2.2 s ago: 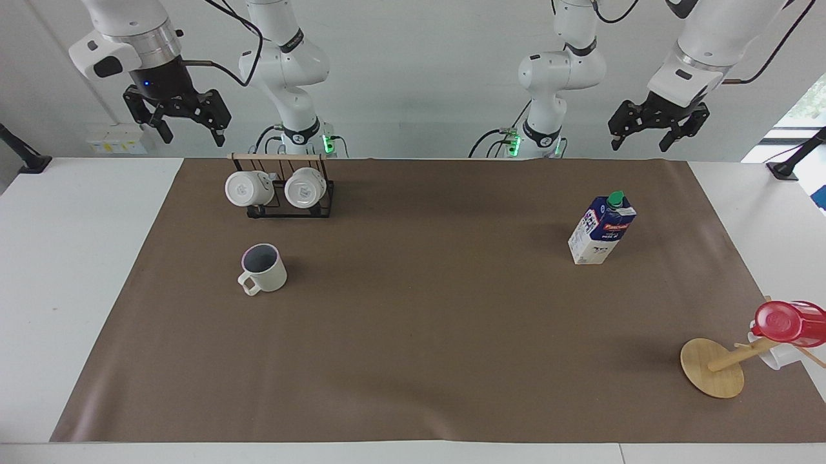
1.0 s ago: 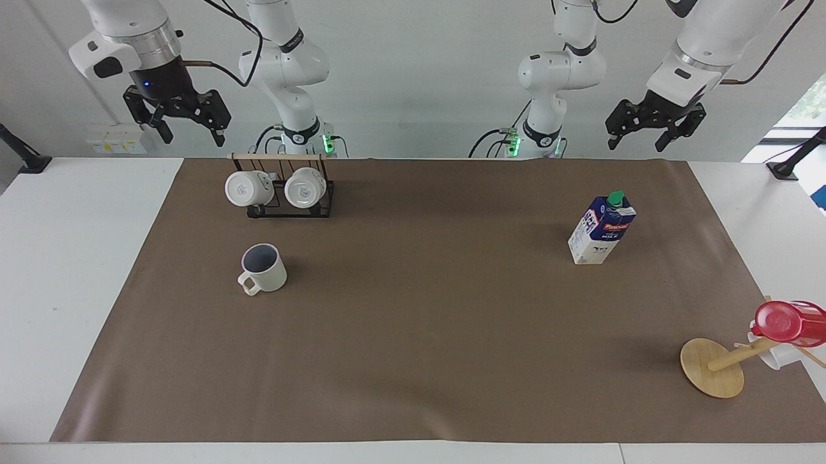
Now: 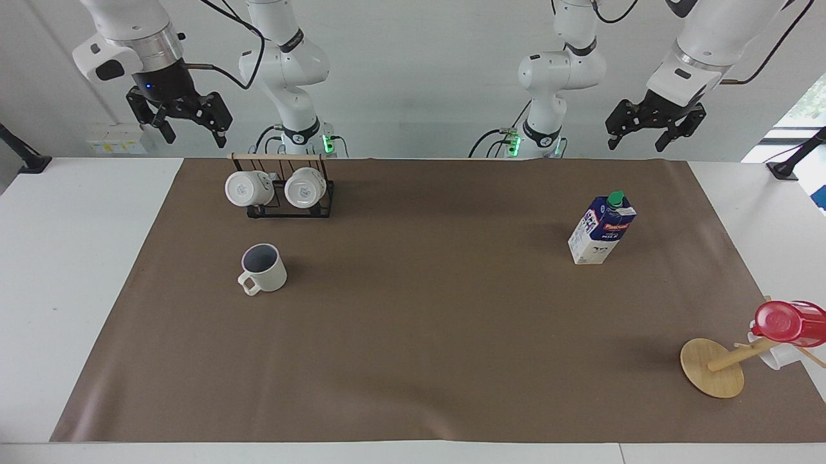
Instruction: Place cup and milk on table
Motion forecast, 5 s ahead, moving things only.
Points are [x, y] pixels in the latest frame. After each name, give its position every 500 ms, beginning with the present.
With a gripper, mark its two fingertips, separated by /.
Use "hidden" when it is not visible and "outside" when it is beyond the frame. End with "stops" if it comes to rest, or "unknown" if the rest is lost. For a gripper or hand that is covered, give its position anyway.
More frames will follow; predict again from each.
white mug with dark interior: [263, 268] [263, 268] [263, 268] [263, 268] [263, 268] [263, 268] [263, 268] [262, 271] [260, 274] [261, 270] [298, 257]
robot's right gripper: [174, 140]/[221, 145] [186, 153]/[232, 157] [230, 205]/[273, 210] [247, 248]/[286, 253] [254, 259]/[291, 264] [258, 267]/[293, 272] [262, 270]/[290, 273] [276, 273]/[277, 273] [276, 274]/[277, 274] [278, 267]/[279, 267] [333, 254]/[334, 254]

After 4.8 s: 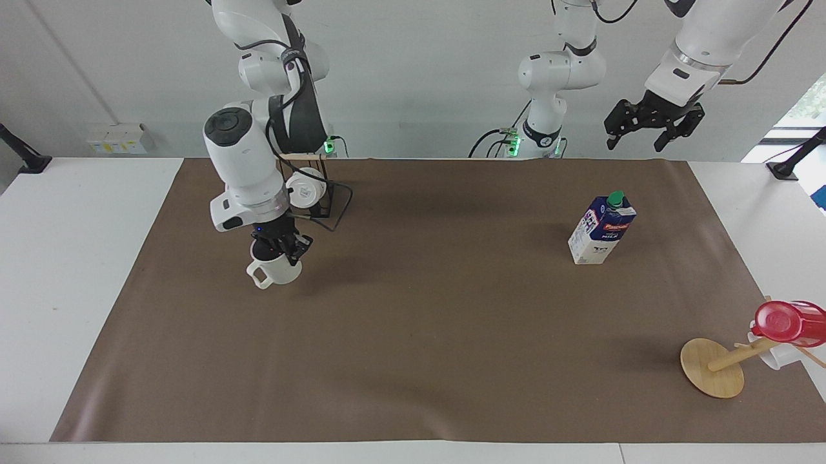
white mug with dark interior: [275, 263] [340, 246] [363, 241] [399, 244] [399, 245] [401, 245] stops
robot's left gripper: [613, 146]/[657, 147] [614, 147]/[657, 147] [608, 154]/[650, 154] [607, 178]/[648, 177] [601, 193]/[639, 192] [596, 194]/[635, 195] [598, 199]/[636, 200] [593, 204]/[630, 205] [593, 208]/[630, 208] stops
robot's right gripper: [308, 259]/[309, 260] [365, 245]/[367, 246] [402, 246]/[404, 247] [414, 250]/[415, 250] [415, 250]/[416, 250] [416, 249]/[418, 250] [416, 249]/[417, 249] [416, 249]/[418, 250] [415, 249]/[420, 251] [404, 242]/[433, 252] [367, 227]/[403, 233]

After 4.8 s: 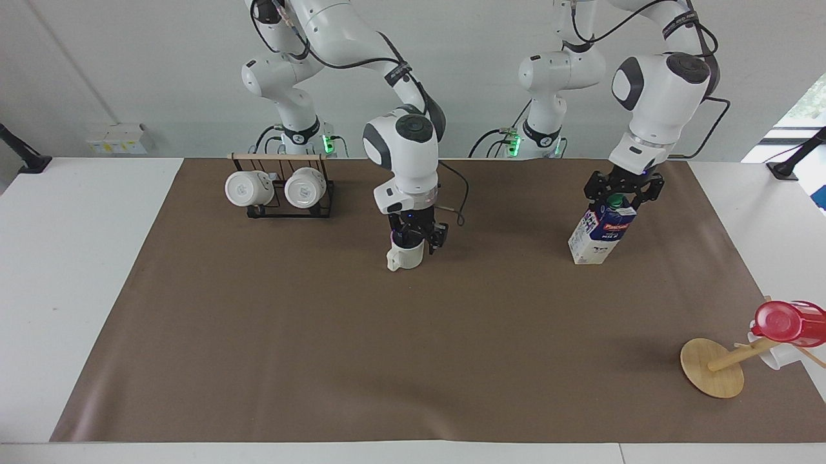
blue and white milk carton: [601, 229] [601, 229] [601, 229] [600, 223] [558, 213] [529, 213] [484, 225] [476, 232] [468, 237] stops
robot's left gripper: [593, 208]/[628, 210] [597, 210]/[624, 211] [602, 211]/[624, 211] [596, 200]/[618, 200] [542, 187]/[564, 186] [509, 188]/[530, 187] [481, 204]/[502, 203] [466, 215]/[487, 213] [458, 217]/[484, 215] [454, 213]/[491, 210] [465, 194]/[504, 188]
robot's right gripper: [386, 233]/[421, 241] [324, 219]/[363, 225] [251, 193]/[293, 197] [201, 177]/[243, 181] [168, 171]/[209, 174] [151, 150]/[197, 152] [163, 139]/[211, 140] stops

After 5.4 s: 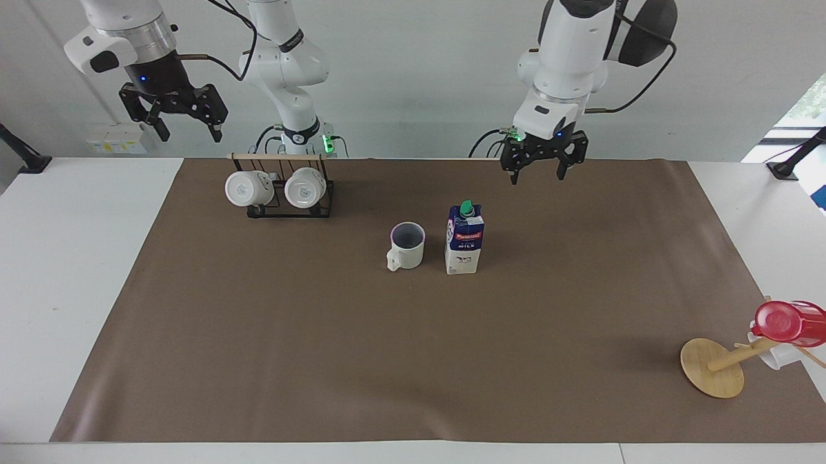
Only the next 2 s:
robot's left gripper: [516, 181]/[558, 176] [576, 179]/[619, 175] [606, 175]/[650, 169] [616, 172]/[659, 167] [608, 165]/[650, 163]

